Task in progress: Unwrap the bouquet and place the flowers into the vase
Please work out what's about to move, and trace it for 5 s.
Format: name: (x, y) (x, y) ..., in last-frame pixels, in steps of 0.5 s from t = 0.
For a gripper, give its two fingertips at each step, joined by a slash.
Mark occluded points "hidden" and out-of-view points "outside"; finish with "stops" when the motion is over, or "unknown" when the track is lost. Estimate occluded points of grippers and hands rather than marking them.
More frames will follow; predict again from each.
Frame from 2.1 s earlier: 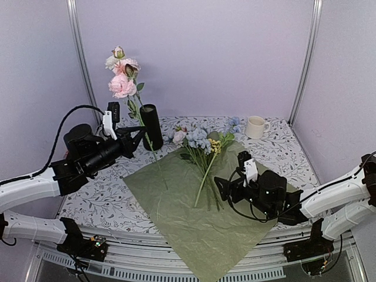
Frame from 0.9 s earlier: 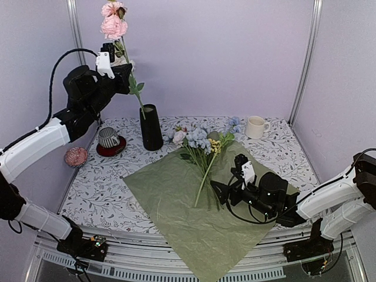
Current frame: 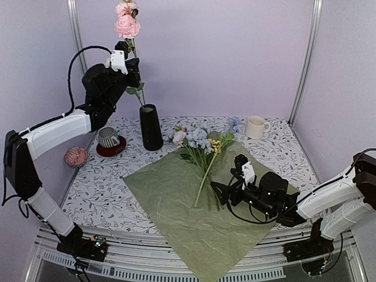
pink rose stem: (133, 43) (142, 57) (146, 76) (150, 80) (154, 83) (151, 83) stops
robot's left gripper: (136, 60)/(136, 60) (144, 74)/(145, 74) (146, 93)/(146, 93) (140, 99)/(150, 99) (134, 103)/(152, 102) (124, 120)/(143, 118) (123, 142)/(141, 143) (125, 151)/(141, 155) (125, 146)/(141, 150) stops

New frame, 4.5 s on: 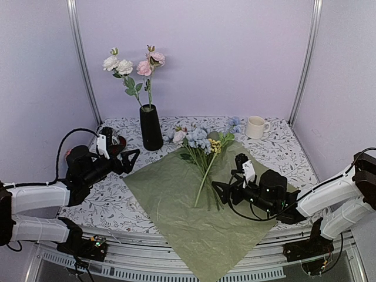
robot's right gripper: (213, 183)/(231, 172) (212, 184)/(231, 172) (215, 185)/(233, 174) (216, 183)/(234, 172) (216, 178)/(234, 171) (214, 178)/(229, 177) (209, 183)/(224, 183) (205, 181)/(216, 182) (204, 171)/(213, 175) (201, 170)/(208, 173) (202, 172)/(207, 175)

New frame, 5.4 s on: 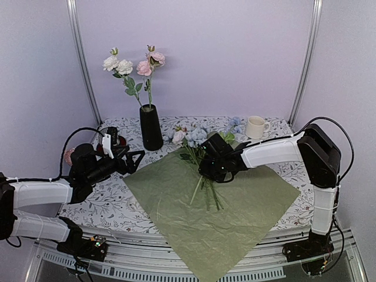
tall blue poppy with light green stem: (218, 150) (221, 140) (216, 121) (198, 110) (181, 106) (164, 110) (145, 115) (140, 117) (135, 112) (128, 95) (121, 77)
robot's left gripper: (129, 148)/(144, 153) (130, 148)/(145, 153) (136, 150)/(150, 157) (158, 145)/(168, 155) (155, 149)/(165, 161) (150, 146)/(159, 159) (152, 148)/(157, 158) (154, 151)/(156, 158) (154, 154)/(154, 154) (154, 152)/(154, 152) (142, 119)/(142, 119)
robot's right gripper: (203, 172)/(205, 174) (209, 164)/(210, 165) (214, 167)/(214, 168) (208, 166)/(208, 166) (191, 180)/(192, 180) (184, 187)/(184, 186) (175, 194)/(176, 193) (173, 196)/(173, 195) (171, 199)/(173, 194) (176, 204)/(189, 184) (193, 194)/(210, 175)

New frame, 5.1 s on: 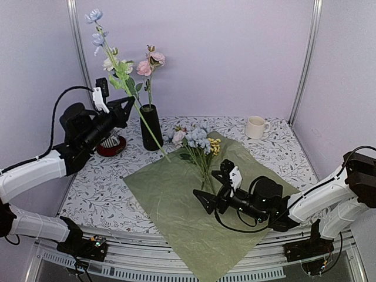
tall blue poppy with light green stem: (119, 72) (113, 39) (111, 26) (124, 43) (136, 64) (138, 70) stops
robot's left gripper: (132, 99)/(133, 99) (120, 55)/(121, 55) (118, 47)/(119, 47) (130, 63)/(131, 63) (141, 91)/(144, 91) (135, 99)/(152, 98) (127, 115)/(147, 113) (138, 142)/(156, 148) (136, 146)/(154, 154) stops
robot's right gripper: (194, 192)/(211, 173) (195, 192)/(212, 174) (199, 193)/(217, 174) (199, 193)/(217, 174) (199, 193)/(217, 174) (199, 193)/(217, 174) (200, 192)/(217, 174) (207, 175)/(228, 166) (224, 167)/(244, 163) (218, 177)/(234, 173) (210, 173)/(218, 171)

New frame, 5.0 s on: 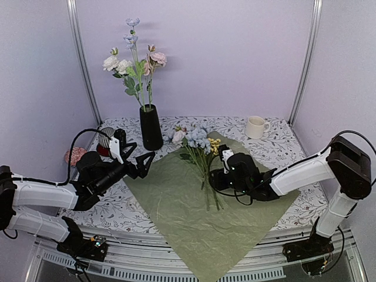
bushy light blue peony stem: (198, 150) (198, 150) (198, 150) (198, 150) (198, 146) (198, 142) (198, 138) (195, 132) (183, 118) (168, 106) (158, 116)
pale pink rose with dark leaves: (189, 153) (189, 153) (189, 153) (189, 153) (187, 158) (184, 164) (182, 169) (186, 168) stops
robot's left gripper: (136, 144)/(154, 153) (137, 145)/(155, 153) (137, 144)/(155, 153) (138, 145)/(156, 154) (139, 145)/(157, 154) (143, 146)/(159, 157) (146, 148)/(161, 159) (147, 148)/(162, 159) (148, 147)/(163, 159) (149, 146)/(163, 159) (154, 148)/(165, 161)
robot's right gripper: (210, 173)/(219, 171) (208, 176)/(215, 175) (207, 178)/(213, 177) (209, 178)/(211, 178) (217, 179)/(217, 179) (216, 178)/(217, 178) (210, 170)/(211, 170) (209, 165)/(210, 165) (209, 142)/(210, 141) (189, 160)/(190, 159) (182, 165)/(183, 165)

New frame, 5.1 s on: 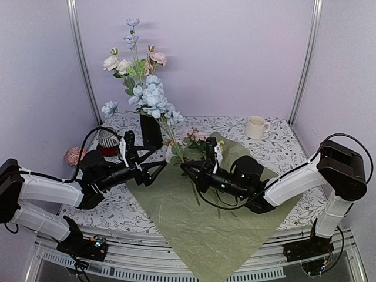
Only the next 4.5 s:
bushy light blue peony stem: (156, 117) (146, 126) (140, 126) (135, 125) (132, 123) (123, 110) (112, 57) (108, 51) (105, 47) (102, 44)
robot's left gripper: (155, 149)/(166, 163) (159, 152)/(165, 164) (160, 154)/(164, 162) (163, 159)/(163, 160) (162, 159)/(162, 159) (151, 143)/(152, 143) (135, 87)/(136, 87) (123, 66)/(124, 66) (126, 67)/(127, 67) (126, 64)/(127, 64)
robot's right gripper: (182, 166)/(182, 165) (174, 175)/(175, 174) (167, 180)/(168, 180) (165, 187)/(169, 180) (176, 193)/(190, 176) (181, 190)/(195, 173) (179, 194)/(191, 177) stops

